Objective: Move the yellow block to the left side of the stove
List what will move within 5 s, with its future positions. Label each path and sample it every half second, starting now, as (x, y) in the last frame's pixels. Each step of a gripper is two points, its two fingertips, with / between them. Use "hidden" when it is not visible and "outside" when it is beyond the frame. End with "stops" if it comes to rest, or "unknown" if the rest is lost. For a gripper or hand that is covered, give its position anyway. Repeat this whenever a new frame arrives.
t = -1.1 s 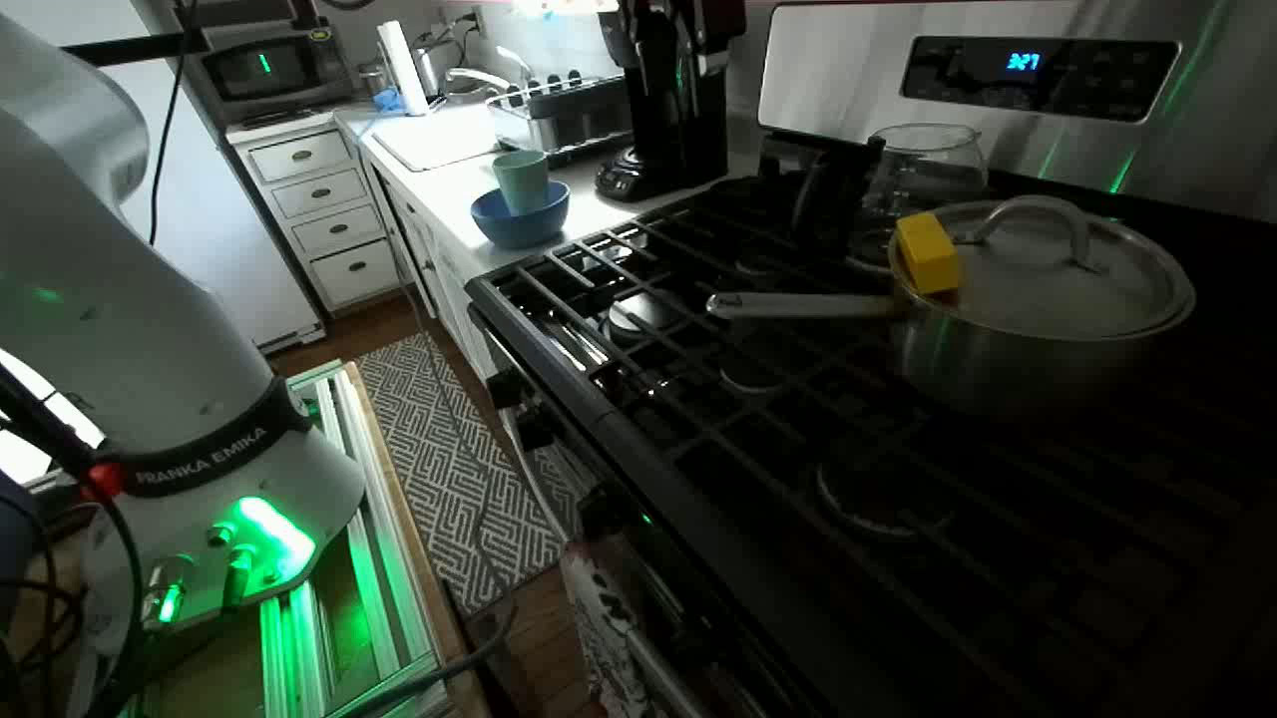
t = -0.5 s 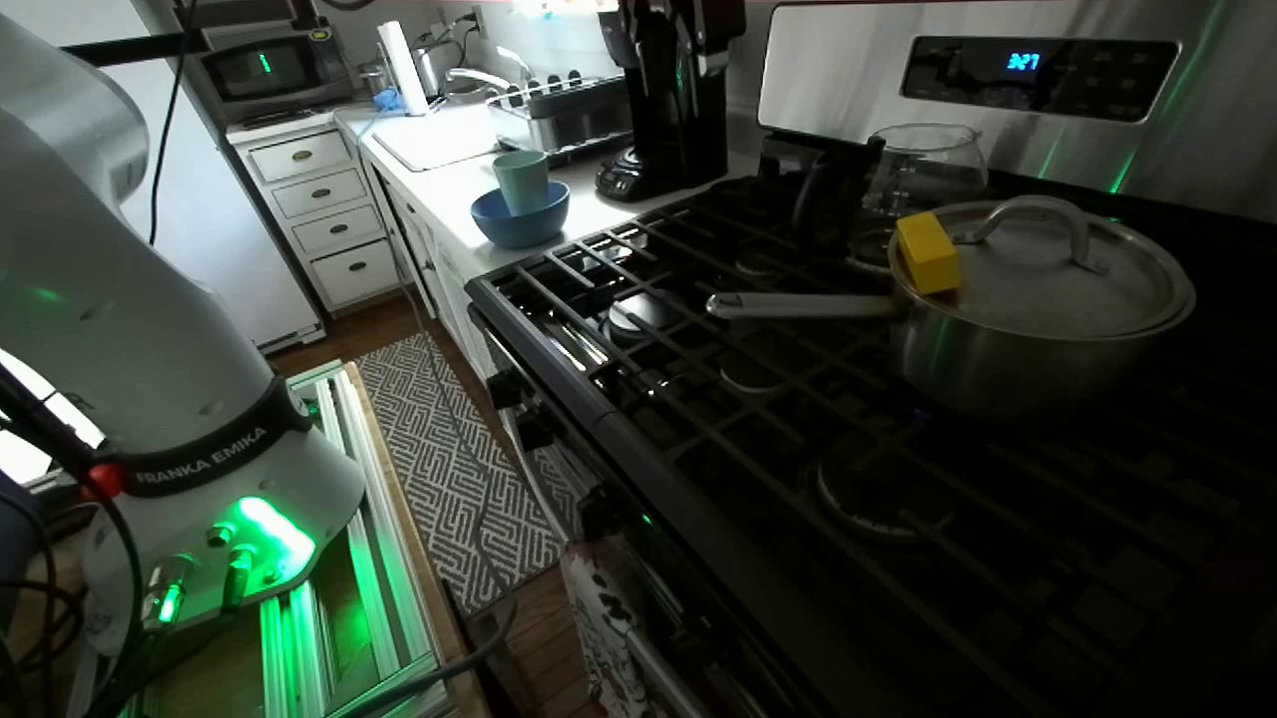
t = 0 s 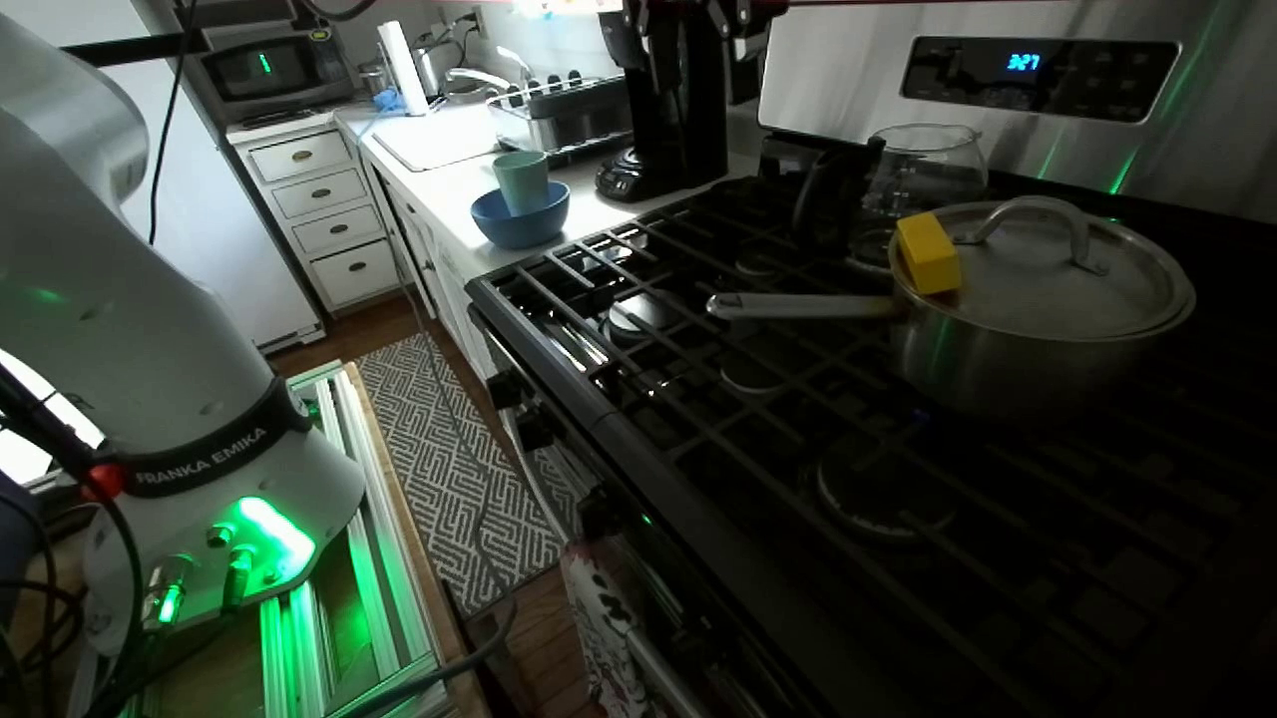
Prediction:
yellow block: (928, 253) (928, 253) (928, 253) (928, 253) (928, 253) (928, 253) (928, 253) (918, 235) (851, 166) (695, 167) (658, 176)
gripper: (744, 101)/(675, 91) (914, 102)/(776, 115) (932, 123)/(791, 134) (949, 138)/(818, 157) (967, 207)/(840, 213) (994, 248)/(871, 244) (985, 263)/(896, 259) (947, 258)/(904, 257) (875, 168)/(832, 172) (699, 177)/(669, 179) (676, 186)/(648, 185)

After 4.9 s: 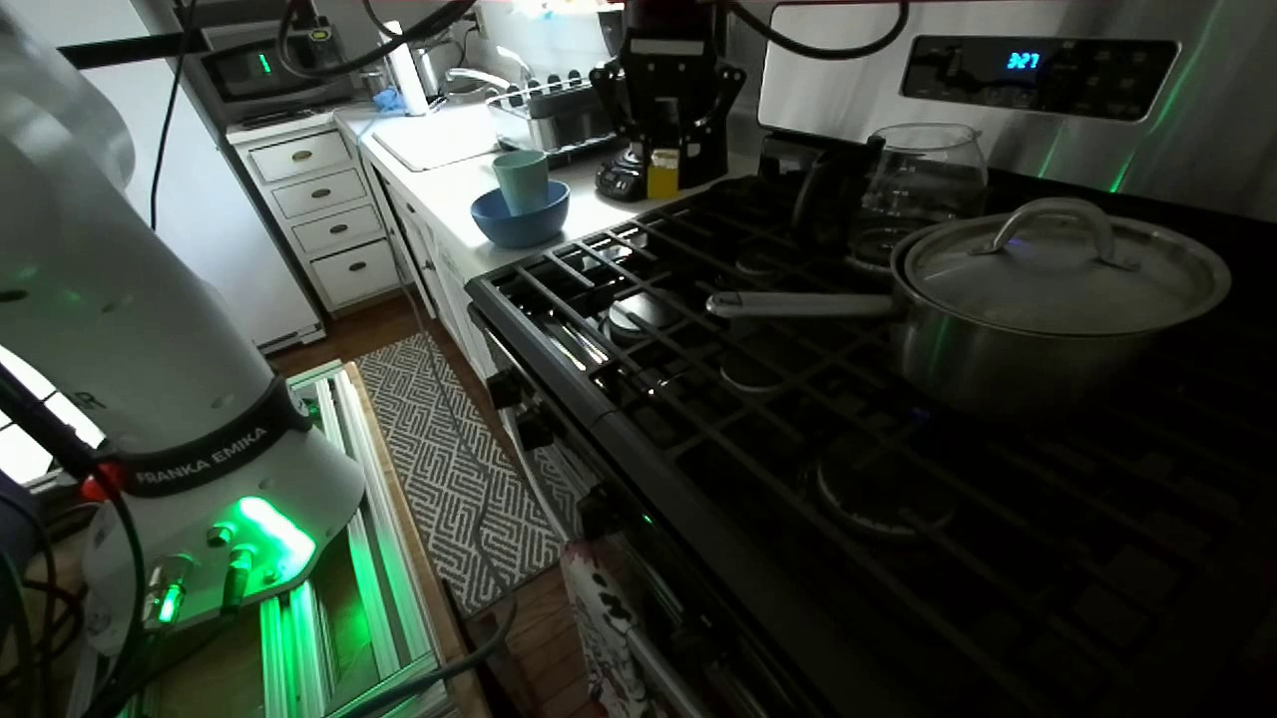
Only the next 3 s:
yellow block: (663, 174) (629, 194) (632, 213) (655, 198) (658, 201) stops
gripper: (682, 183)/(653, 182) (639, 206)/(620, 201) (642, 227)/(627, 219) (662, 207)/(650, 199) (655, 215)/(646, 206) (655, 207)/(646, 200) (663, 217)/(654, 210)

